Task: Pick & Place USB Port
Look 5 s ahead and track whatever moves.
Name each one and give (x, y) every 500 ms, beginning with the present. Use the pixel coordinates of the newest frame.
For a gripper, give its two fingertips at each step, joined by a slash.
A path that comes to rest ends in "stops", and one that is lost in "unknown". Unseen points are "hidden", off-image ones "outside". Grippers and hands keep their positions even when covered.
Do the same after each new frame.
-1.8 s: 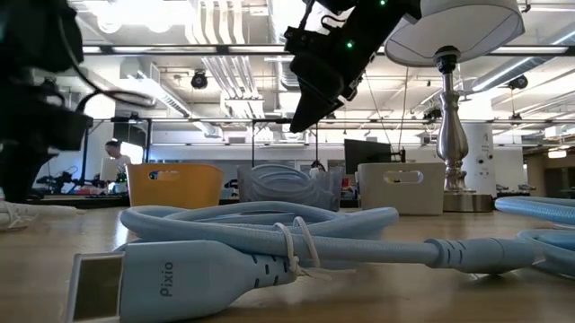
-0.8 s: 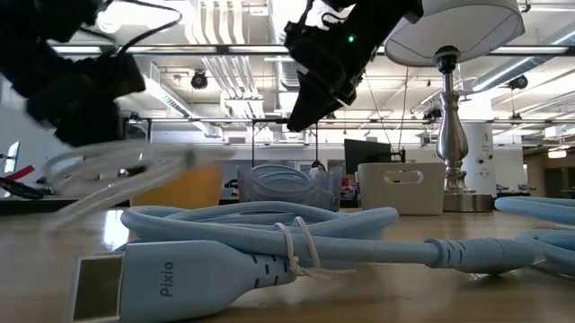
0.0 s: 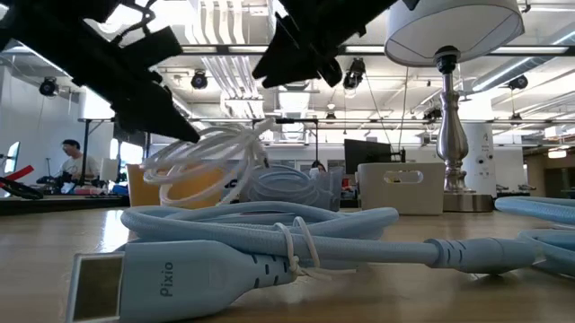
coiled white cable: (208, 162) (261, 142) (280, 134) (295, 141) (342, 112) (382, 119) (406, 151) (418, 168) (425, 175) (423, 184) (420, 186)
robot's left gripper: (196, 131)/(197, 132) (242, 93)/(243, 94) (256, 81)/(257, 83) (259, 88)/(262, 92) (253, 94)/(257, 100) (249, 101)/(253, 107) stops
robot's right gripper: (256, 75)/(264, 83) (261, 95)/(270, 101) (275, 110)/(279, 113) (290, 121)/(291, 122) (333, 102)/(334, 102) (388, 105)/(389, 104) (405, 135)/(406, 135) (409, 143)/(418, 142) (427, 154)/(439, 151) (431, 130)/(443, 129) (474, 135)/(478, 140)

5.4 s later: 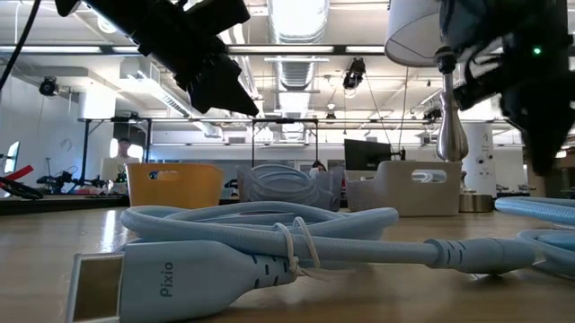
coiled white cable: hidden hidden hidden (501, 109) (438, 95) (391, 123) (389, 160) (391, 179) stops
coiled light blue cable: (283, 255) (283, 255) (283, 255) (283, 255) (283, 255) (283, 255) (283, 255) (283, 255) (283, 255) (283, 255) (277, 231)
robot's left gripper: (249, 102)/(254, 108) (249, 102)/(254, 108) (249, 102)/(254, 108) (249, 103)/(253, 109) (249, 103)/(253, 109) (249, 104)/(253, 109) (247, 105)/(251, 111) (247, 106)/(251, 112) (256, 126)/(257, 128) (260, 112)/(258, 100) (244, 213)/(239, 209)
robot's right gripper: (544, 176)/(541, 173) outside outside (543, 181)/(542, 181) (415, 79)/(415, 79) (402, 124)/(404, 123) (412, 158)/(417, 154) (434, 144)/(440, 138) (420, 118)/(426, 116) (396, 112)/(400, 112) (398, 136)/(401, 134)

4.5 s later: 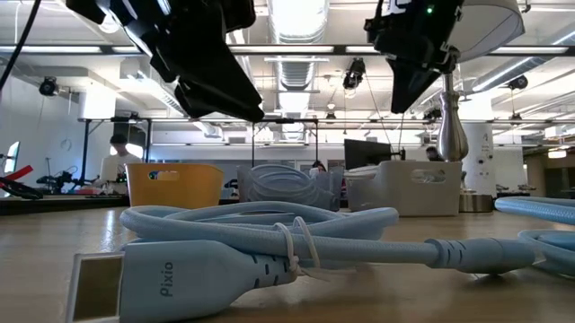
coiled light blue cable: (283, 255) (277, 231) (271, 208) (270, 190) (275, 181) (280, 172) (283, 171) stops
robot's left gripper: (260, 112)/(258, 100) (244, 213)/(239, 209) (250, 248)/(249, 249) (265, 128)/(266, 129) (256, 109)/(258, 109) (256, 147)/(258, 149) (261, 135)/(267, 143) (282, 126)/(288, 128) (275, 138)/(280, 140) stops
robot's right gripper: (396, 112)/(400, 112) (398, 136)/(401, 134) (395, 142)/(397, 140) (399, 141)/(400, 139) (398, 139)/(399, 137) (400, 143)/(401, 141) (411, 151)/(411, 148) (505, 162)/(496, 164) outside outside outside

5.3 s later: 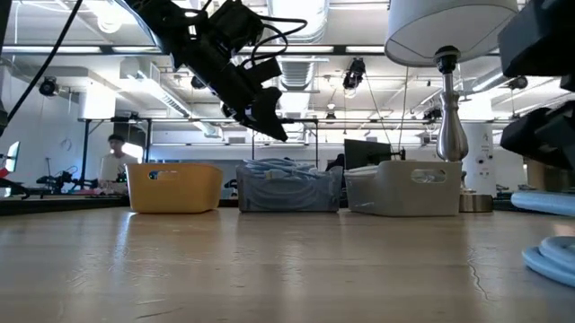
coiled light blue cable: (559, 240) (557, 245) (556, 234) (428, 150) (330, 110) (298, 130) (298, 153) (297, 161) (303, 163) stops
robot's left gripper: (277, 136)/(282, 138) (277, 136)/(282, 138) (277, 136)/(282, 138) (276, 123)/(281, 124) (261, 84)/(265, 83) (253, 99)/(256, 99) (252, 100)/(256, 99) (251, 101)/(255, 101) (243, 79)/(247, 77) (196, 63)/(198, 58) (174, 76)/(175, 71)
robot's right gripper: outside outside outside (415, 132)/(415, 132) (338, 67)/(338, 66) (313, 130)/(313, 129) (304, 152)/(304, 151) (317, 141)/(319, 136) (333, 127)/(336, 124) (352, 89)/(354, 88) (391, 33)/(388, 37)

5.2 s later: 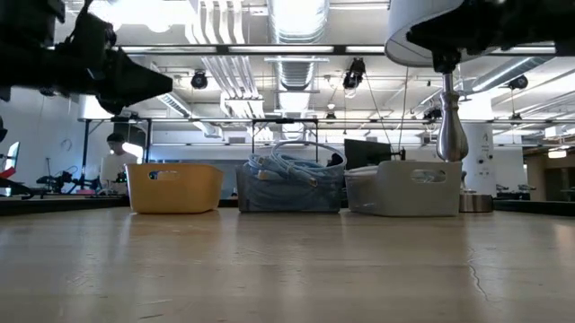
robot's left gripper: (169, 83)/(170, 78) (165, 84)/(166, 80) (157, 129)/(157, 126) (162, 104)/(161, 100) (157, 84)/(153, 79) (148, 86)/(143, 82) stops
robot's right gripper: (409, 32)/(406, 36) (452, 37)/(448, 41) (485, 27)/(479, 31) (483, 40)/(477, 44) (483, 45)/(477, 49) (483, 58)/(477, 62) stops

